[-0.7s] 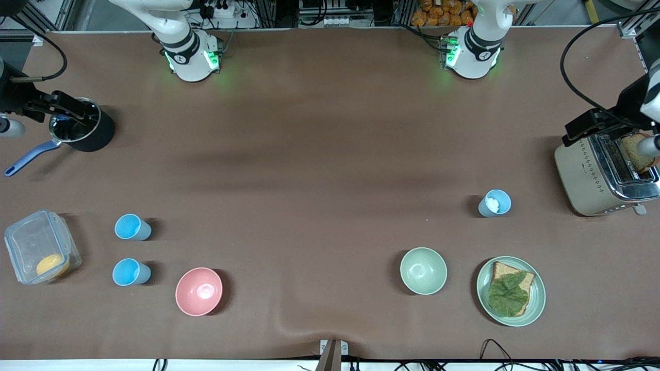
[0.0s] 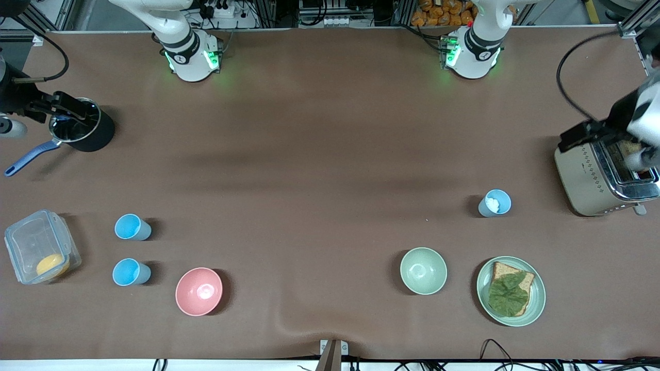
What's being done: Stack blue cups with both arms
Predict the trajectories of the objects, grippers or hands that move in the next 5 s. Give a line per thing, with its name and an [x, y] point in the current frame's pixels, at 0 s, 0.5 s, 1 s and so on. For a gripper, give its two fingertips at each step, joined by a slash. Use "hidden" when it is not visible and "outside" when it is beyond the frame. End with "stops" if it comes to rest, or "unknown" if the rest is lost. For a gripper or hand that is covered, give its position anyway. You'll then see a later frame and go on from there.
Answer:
blue cup with white contents: [495, 203] [495, 203] [495, 203] [492, 204] [479, 206] [439, 196] [372, 174] [346, 170] [326, 168] stops
empty blue cup: [132, 228] [132, 228] [132, 228] [132, 228] [132, 228] [132, 227] [133, 225] [133, 228] [142, 226] [183, 208] [227, 190]
robot's left gripper: [562, 149]/[603, 142] [520, 203]/[552, 197] [505, 205]/[533, 199] [498, 205]/[522, 200] [500, 205]/[504, 205] [453, 198]/[453, 198] [377, 168]/[378, 167] [347, 164]/[348, 163] [335, 166]/[335, 166] [329, 174]/[341, 168] [334, 179]/[359, 165]
robot's right gripper: [47, 119]/[88, 122] [50, 158]/[86, 163] [67, 198]/[98, 201] [84, 211]/[111, 213] [103, 222]/[130, 223] [110, 223]/[133, 224] [123, 225]/[126, 225] [117, 230]/[118, 230] [133, 230]/[134, 230] [180, 223]/[181, 223] [217, 195]/[219, 194]

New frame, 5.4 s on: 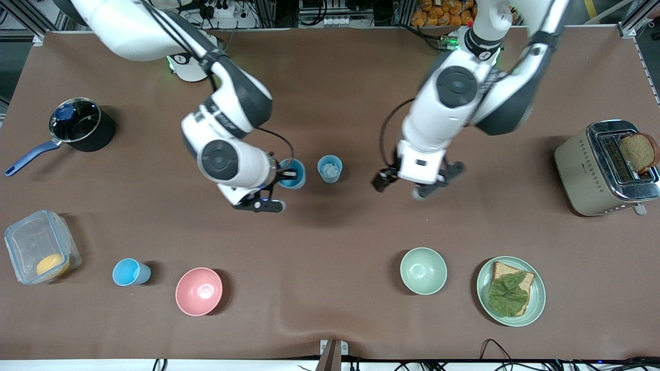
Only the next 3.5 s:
empty blue cup: [292, 174] [321, 167] [327, 161] stops
robot's left gripper: [379, 189]/[405, 172] [441, 195]/[472, 183] [482, 194]/[517, 187] [500, 183]/[537, 178] [514, 175]/[552, 169] [519, 172]/[557, 165] [532, 171]/[571, 163] [539, 158]/[579, 150]
robot's right gripper: [281, 175]/[282, 175] [310, 167]/[311, 167] [315, 158]/[316, 159] [317, 158]/[318, 158] [312, 162]/[318, 163] [268, 171]/[298, 175] [136, 199]/[169, 196] [89, 187]/[126, 182]

